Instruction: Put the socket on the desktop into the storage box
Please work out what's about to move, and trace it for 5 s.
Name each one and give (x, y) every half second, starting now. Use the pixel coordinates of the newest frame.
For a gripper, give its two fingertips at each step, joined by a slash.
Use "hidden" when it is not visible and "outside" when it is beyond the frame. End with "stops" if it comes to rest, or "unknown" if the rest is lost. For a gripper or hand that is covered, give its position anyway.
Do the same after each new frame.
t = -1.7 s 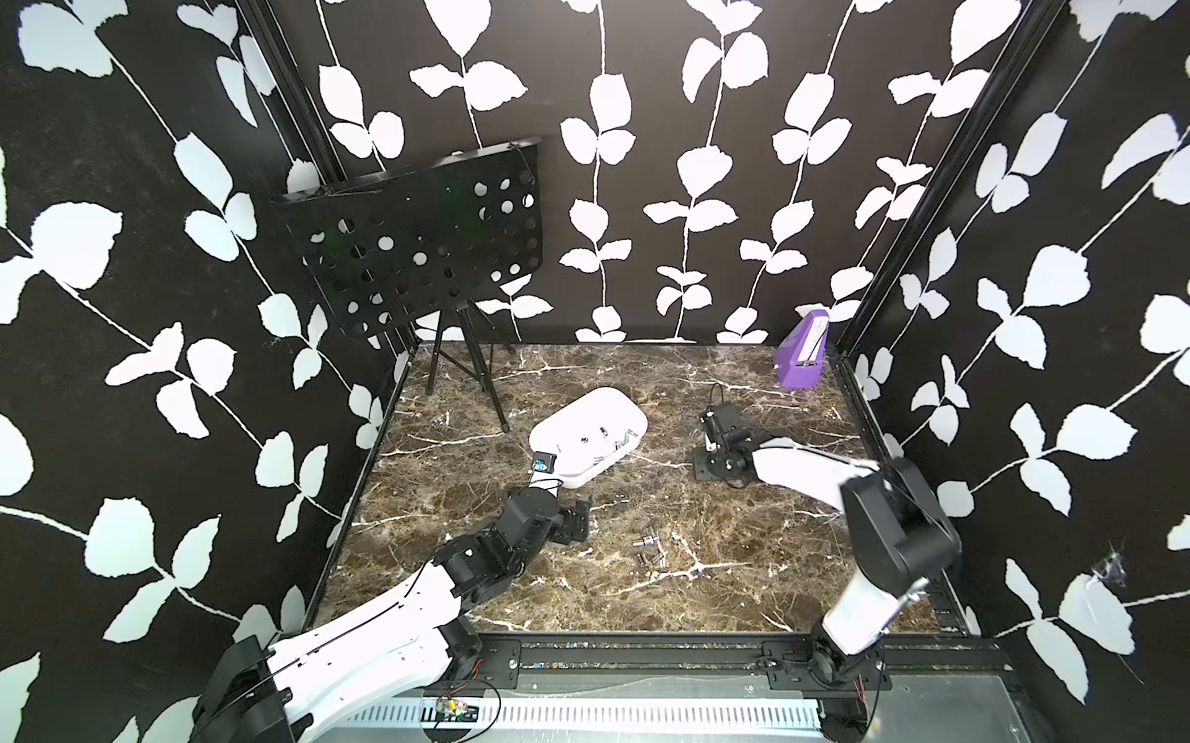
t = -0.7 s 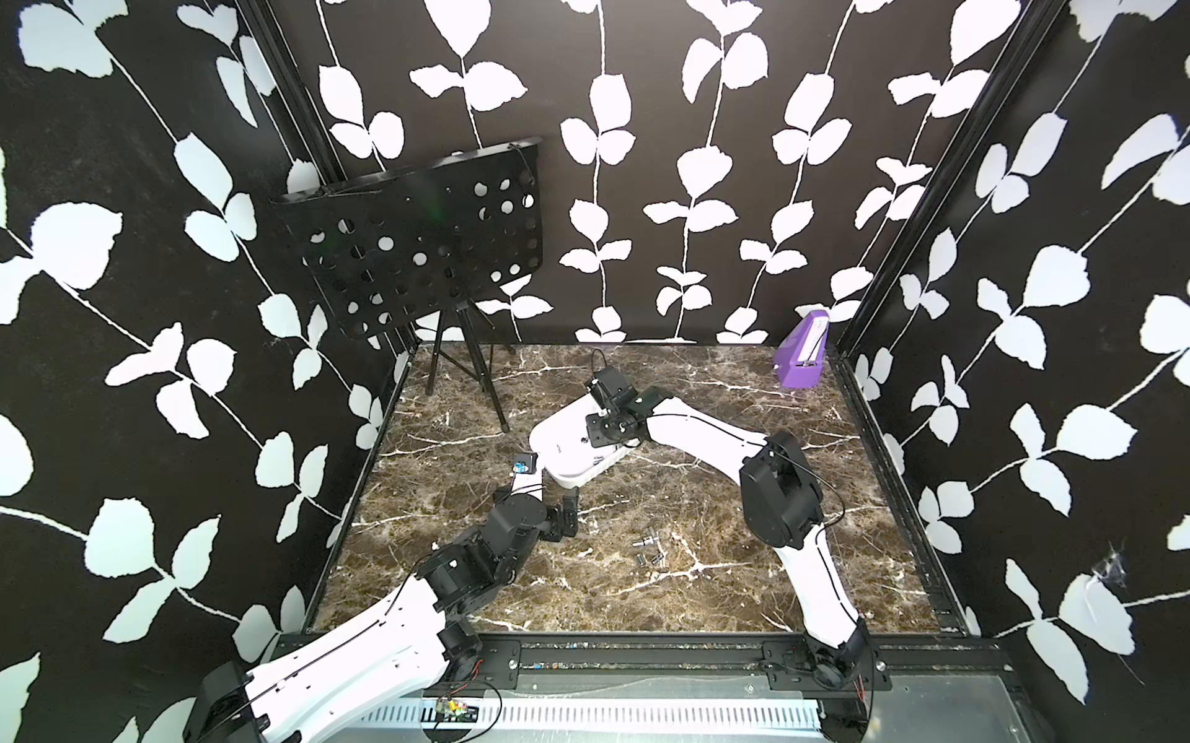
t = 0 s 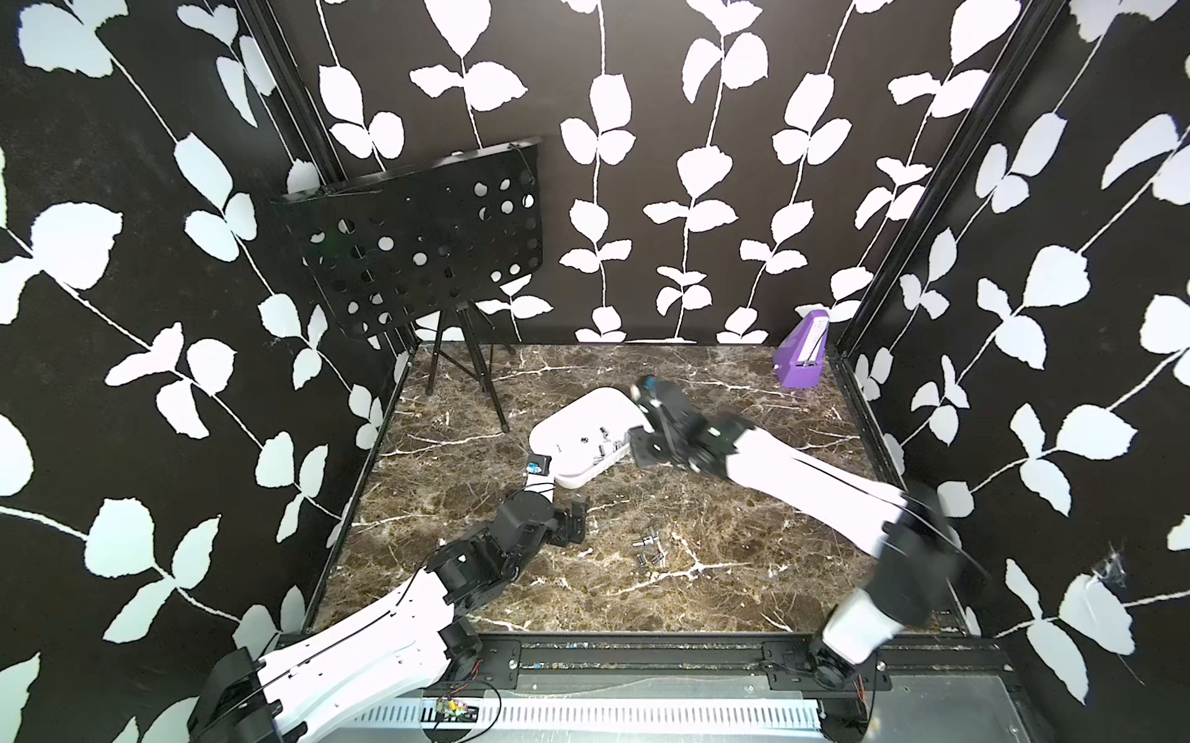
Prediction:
robot's left gripper: (545, 490)/(588, 499) (585, 501)/(623, 517) (596, 509)/(631, 525) (596, 509)/(630, 524) (595, 509)/(629, 524) (594, 508)/(629, 523) (594, 508)/(628, 523) (591, 506)/(627, 521) (561, 489)/(601, 501) (537, 487)/(580, 493) (538, 489)/(581, 495)
robot's right gripper: (629, 444)/(646, 440) (685, 549)/(706, 540) (660, 575)/(685, 563) (655, 577)/(680, 565) (649, 569)/(670, 562) (650, 563)/(666, 558) (650, 559)/(662, 556) (664, 561)/(675, 559) (670, 504)/(680, 502) (589, 441)/(598, 440) (579, 438)/(597, 435)

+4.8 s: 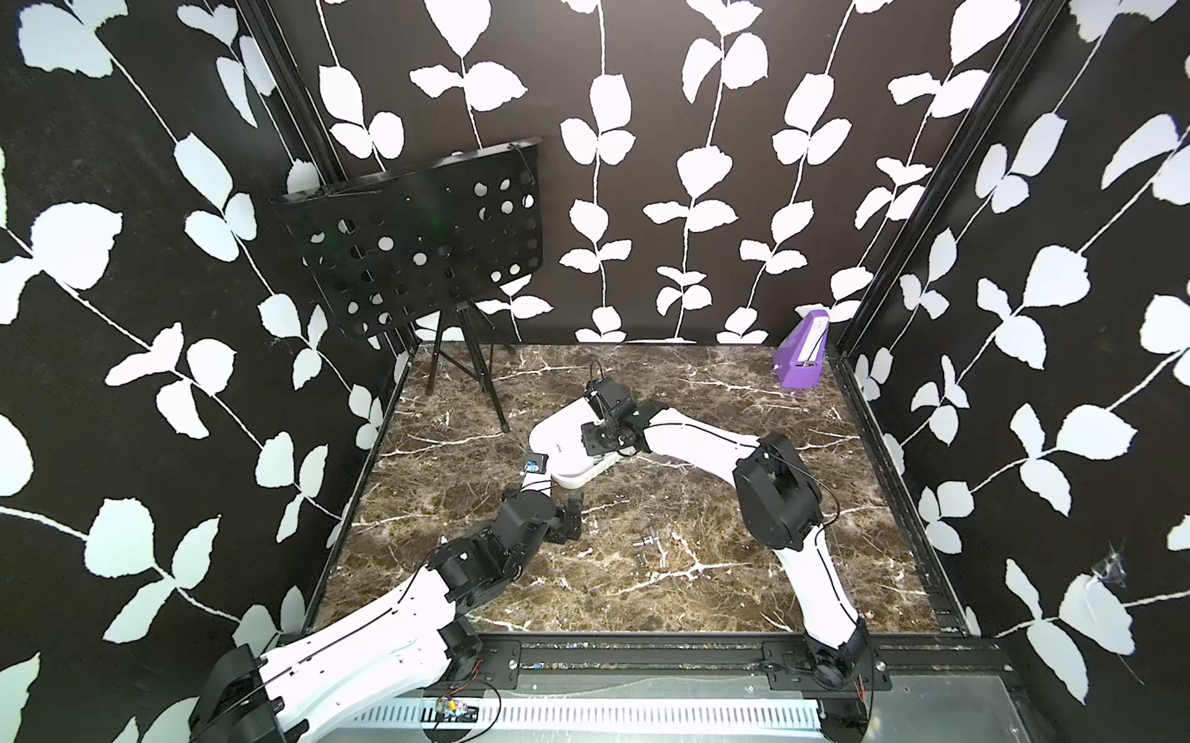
robot's left gripper: (538, 489)/(581, 495) (543, 490)/(586, 498) (581, 501)/(619, 516) (587, 504)/(624, 519) (581, 503)/(620, 517) (580, 503)/(618, 517) (575, 498)/(615, 512) (573, 496)/(613, 509) stops
robot's right gripper: (583, 442)/(597, 439) (600, 436)/(620, 432) (688, 504)/(710, 497) (690, 534)/(710, 523) (668, 543)/(686, 533) (654, 551)/(670, 539) (648, 548)/(663, 536) stops

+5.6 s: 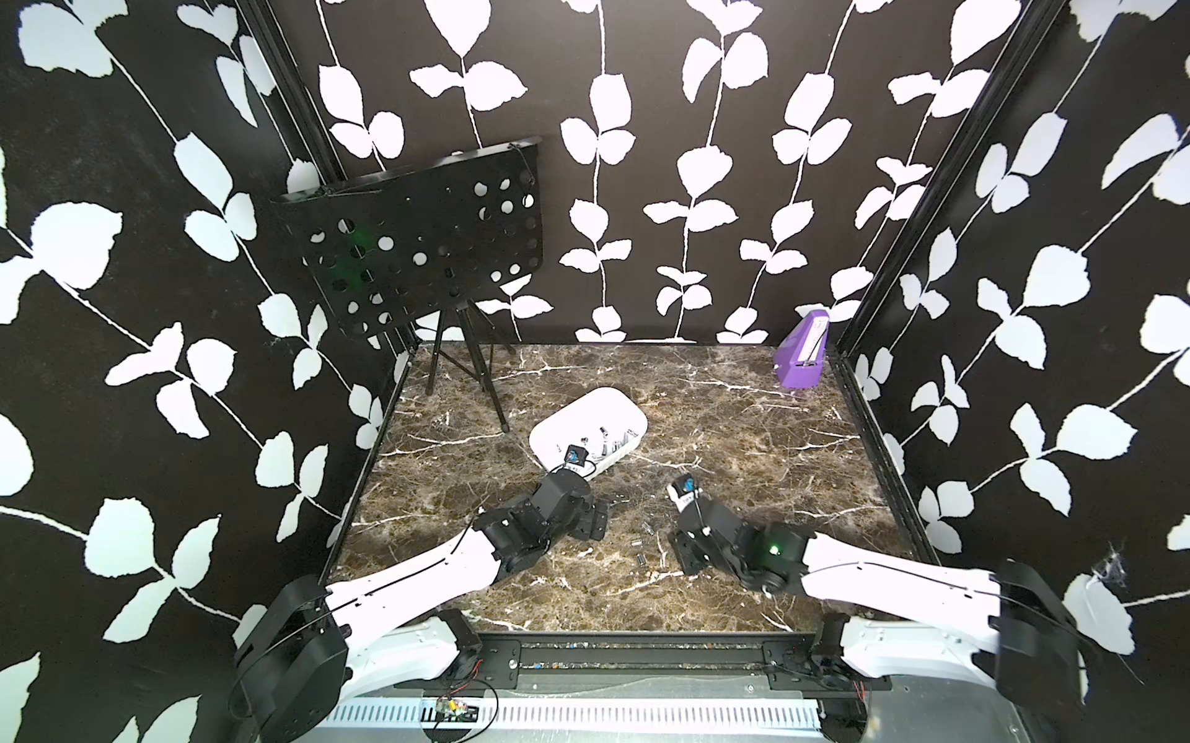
robot's left gripper: (566, 492)/(607, 504) (566, 491)/(607, 503) (566, 491)/(608, 503) (566, 490)/(608, 503) (566, 491)/(608, 503) (564, 489)/(606, 501) (548, 487)/(591, 496) (518, 485)/(564, 487) (515, 488)/(562, 489) (544, 493)/(587, 501) (584, 498)/(623, 513)
robot's right gripper: (669, 538)/(685, 532) (708, 559)/(728, 558) (705, 558)/(725, 557) (705, 558)/(717, 558) (702, 555)/(708, 555) (710, 554)/(713, 554) (663, 475)/(667, 475) (594, 441)/(597, 441) (581, 444)/(594, 442) (625, 458)/(642, 453) (677, 538)/(699, 529)

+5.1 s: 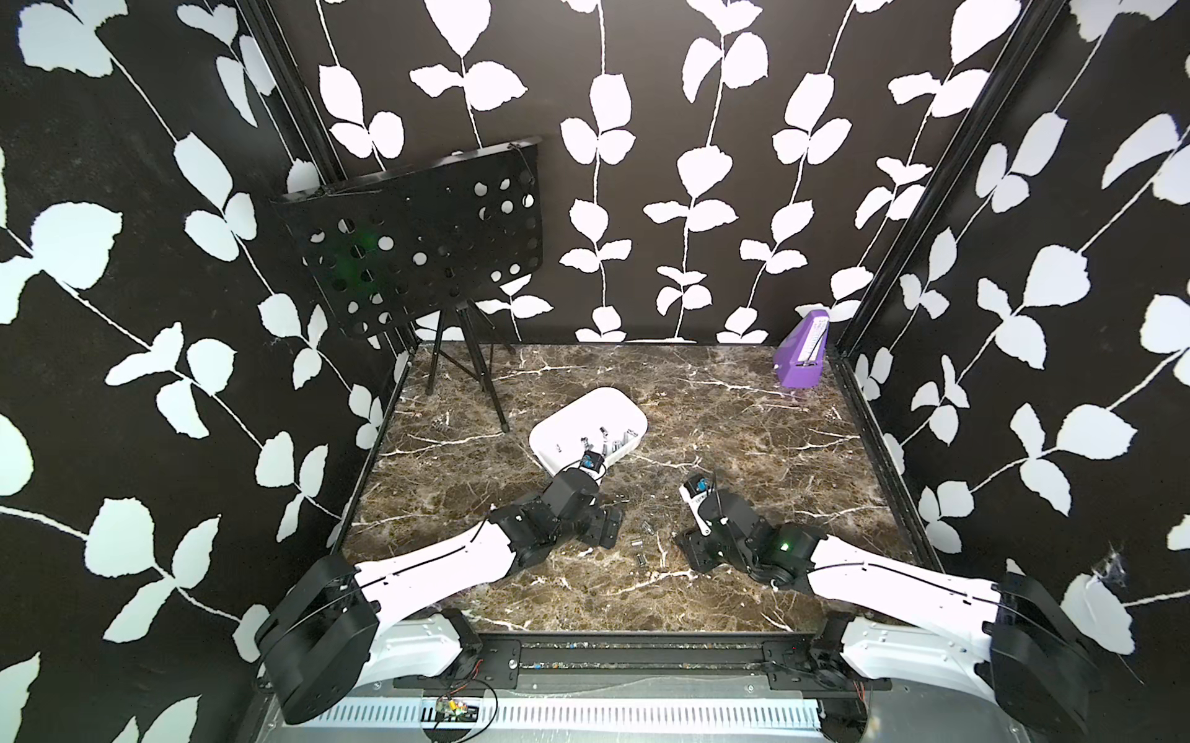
robot's left gripper: (584, 502)/(623, 517) (579, 502)/(619, 516) (572, 497)/(613, 511) (560, 486)/(604, 499) (558, 486)/(602, 498) (557, 487)/(601, 498) (556, 486)/(600, 497) (556, 486)/(600, 497) (547, 485)/(592, 495) (536, 484)/(583, 490) (535, 483)/(582, 489)
robot's right gripper: (675, 540)/(696, 531) (659, 545)/(678, 536) (655, 550)/(672, 541) (646, 546)/(664, 536) (646, 545)/(666, 535) (646, 544)/(666, 534) (643, 541)/(661, 532) (642, 532)/(647, 529) (649, 512)/(655, 510) (596, 434)/(602, 433) (585, 429)/(602, 427)

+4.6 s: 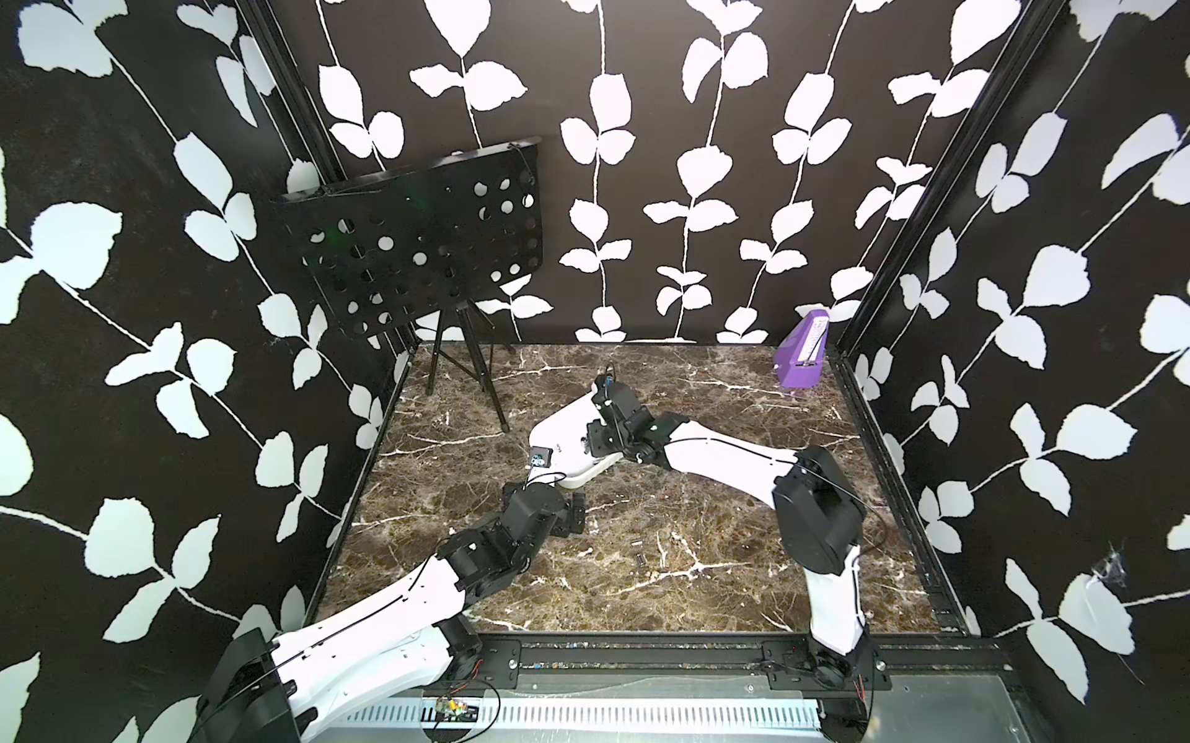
robot's right gripper: (592, 433)/(598, 432) (587, 428)/(604, 425) (648, 491)/(668, 486) (640, 543)/(662, 536) (627, 543)/(648, 537) (627, 544)/(643, 540) (626, 542)/(639, 538) (629, 540)/(638, 538) (620, 490)/(628, 488) (591, 429)/(599, 429) (588, 430)/(607, 428)

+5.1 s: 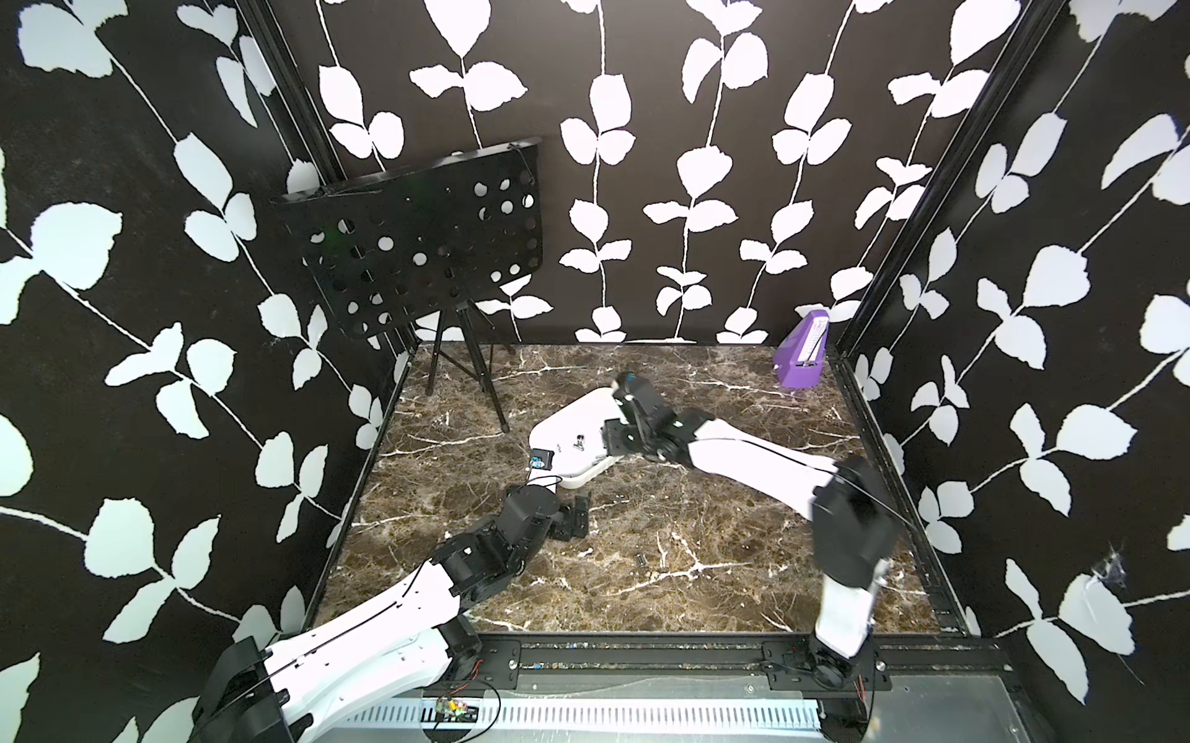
robot's left gripper: (544, 486)/(589, 494) (571, 499)/(612, 513) (580, 499)/(620, 514) (564, 488)/(607, 500) (551, 486)/(596, 496) (549, 486)/(594, 495) (547, 486)/(592, 495) (544, 485)/(589, 494) (532, 483)/(579, 489) (511, 485)/(559, 486) (513, 486)/(562, 487)
robot's right gripper: (602, 436)/(621, 434) (666, 543)/(686, 537) (643, 565)/(663, 557) (633, 564)/(650, 558) (632, 560)/(639, 558) (633, 559)/(640, 557) (637, 553)/(644, 551) (640, 546)/(646, 544) (641, 531)/(647, 529) (614, 465)/(621, 464) (584, 435)/(595, 434)

